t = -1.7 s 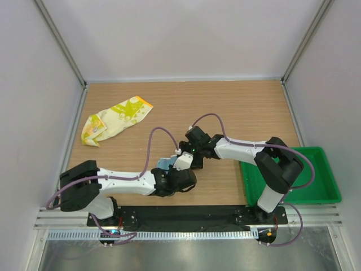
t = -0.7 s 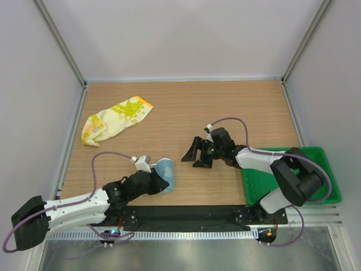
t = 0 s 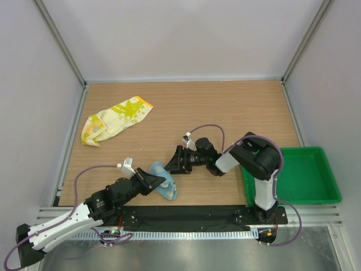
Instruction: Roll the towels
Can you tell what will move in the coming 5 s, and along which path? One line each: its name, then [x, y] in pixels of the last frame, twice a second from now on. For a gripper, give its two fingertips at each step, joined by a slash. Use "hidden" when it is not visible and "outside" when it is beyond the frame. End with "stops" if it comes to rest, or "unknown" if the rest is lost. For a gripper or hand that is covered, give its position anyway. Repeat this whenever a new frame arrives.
light blue towel: [164, 181] [176, 176] [181, 169] [181, 161] [177, 165] [180, 167] [177, 165] [175, 164] [175, 163] stops
robot's left gripper: [163, 180]/[164, 179] [172, 183]/[174, 183] [174, 156]/[176, 157] [179, 167]/[180, 169] [178, 180]/[179, 181] [177, 176]/[178, 176] [176, 174]/[178, 174] [175, 174]/[176, 174] [171, 172]/[177, 172] [158, 165]/[170, 167] [171, 171]/[183, 178]
robot's right gripper: [164, 169]/[170, 172] [175, 159]/[184, 163] [200, 150]/[213, 155] [216, 152]/[229, 159] [216, 153]/[230, 161] [200, 154]/[211, 160] [189, 156]/[197, 162] [179, 161]/[186, 166] [179, 162]/[181, 163] stops

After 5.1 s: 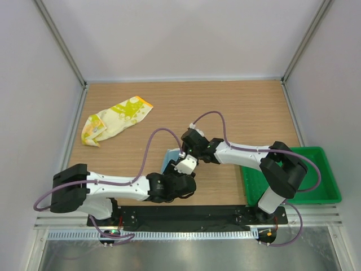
light blue towel: [172, 164] [171, 165] [171, 164] [168, 161] [162, 159] [157, 156] [156, 157] [156, 157] [158, 156] [176, 155] [211, 159]
robot's left gripper: [172, 172]/[184, 179] [177, 175]/[179, 176] [172, 172]/[173, 172] [168, 169]/[169, 169] [164, 166]/[164, 166] [152, 165]/[153, 165] [153, 166]/[153, 166] [154, 166]/[154, 166] [154, 166]/[159, 163] [150, 152]/[159, 149] [148, 154]/[158, 152]
robot's right gripper: [178, 163]/[180, 164] [176, 166]/[179, 167] [172, 152]/[187, 159] [180, 144]/[194, 152] [176, 147]/[187, 154] [167, 156]/[177, 161] [157, 156]/[168, 160] [150, 157]/[161, 159] [152, 159]/[154, 159] [173, 142]/[176, 142] [239, 148]/[243, 149]

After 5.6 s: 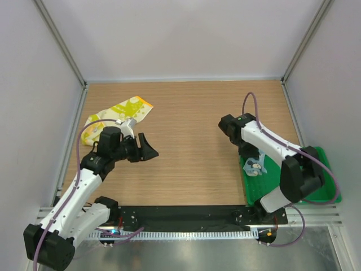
light blue towel: [254, 163] [229, 160] [196, 154] [197, 163] [196, 165] [200, 165] [201, 165] [197, 167] [190, 166] stops
green plastic tray: [290, 176] [265, 172] [229, 166] [229, 165] [228, 165] [228, 165] [228, 165] [228, 165] [222, 165] stops
robot's right gripper: [254, 159]/[259, 159] [222, 165]/[226, 165] [194, 151]/[197, 151] [194, 164]/[196, 165] [194, 165]/[197, 166] [197, 164]/[212, 166] [202, 164]/[211, 165] [200, 169]/[203, 169] [192, 169]/[196, 169] [190, 167]/[198, 166] [180, 161]/[189, 160]

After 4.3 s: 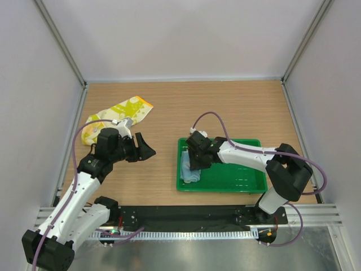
light blue towel: [190, 167] [193, 166] [199, 166] [214, 167] [230, 167] [241, 165] stops
green plastic tray: [221, 165] [221, 165] [227, 165] [243, 164] [260, 164] [269, 162] stops
yellow patterned towel: [116, 120] [116, 120] [116, 120] [116, 120] [116, 120] [116, 120] [116, 120] [116, 120] [115, 121] [117, 123] [147, 131]
robot's left gripper: [145, 153]/[155, 151] [145, 153]/[155, 151] [145, 152]/[155, 151] [145, 152]/[154, 151] [145, 153]/[155, 151] [145, 153]/[154, 151] [141, 130]/[155, 127] [143, 113]/[153, 113] [142, 112]/[149, 113] [148, 112]/[148, 112] [173, 136]/[175, 136]
robot's right gripper: [191, 169]/[198, 168] [185, 161]/[194, 160] [164, 164]/[172, 162] [177, 168]/[183, 167] [205, 170]/[212, 169] [218, 164]/[225, 163] [206, 154]/[214, 154] [207, 156]/[215, 155] [209, 159]/[216, 158] [210, 160]/[218, 159] [197, 156]/[206, 156]

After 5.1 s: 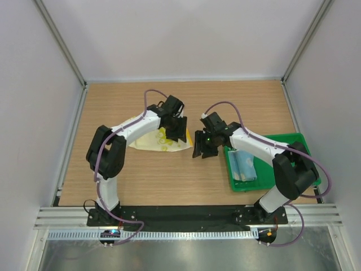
yellow patterned towel: [159, 134] [157, 135] [156, 135] [155, 135] [152, 125] [165, 123] [170, 128] [174, 133] [175, 132] [176, 131] [169, 128]
robot's left gripper: [179, 141]/[186, 141] [164, 129]/[175, 127] [125, 137]/[137, 133] [122, 141]/[133, 137] [123, 142]/[134, 138] [126, 140]/[136, 137] [139, 146]/[149, 144] [138, 155]/[148, 154] [143, 154]/[145, 154] [141, 128]/[141, 128] [127, 142]/[127, 142]
robot's right gripper: [193, 156]/[202, 157] [189, 150]/[198, 152] [185, 145]/[195, 146] [188, 146]/[190, 146] [180, 114]/[181, 114] [203, 151]/[203, 151] [202, 143]/[202, 143] [203, 145]/[203, 145] [205, 146]/[205, 146] [210, 135]/[210, 135] [213, 143]/[213, 143]

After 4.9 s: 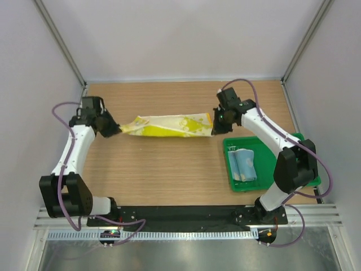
yellow patterned towel: [169, 126] [168, 144] [162, 113] [164, 140] [165, 147] [163, 150] stops
robot's left gripper: [122, 131]/[122, 131] [135, 145]/[135, 145] [122, 81]/[122, 81] [123, 144]/[123, 142] [112, 143]/[121, 134] [139, 145]/[151, 143] [144, 146]/[154, 147] [145, 147]/[149, 147] [143, 140]/[143, 140] [106, 135]/[120, 132] [135, 141]/[148, 142]
robot's right gripper: [213, 134]/[213, 134] [198, 140]/[198, 140] [202, 77]/[202, 77] [204, 145]/[204, 145] [207, 159]/[207, 159] [209, 164]/[209, 164] [209, 165]/[209, 165] [210, 167]/[210, 167] stops

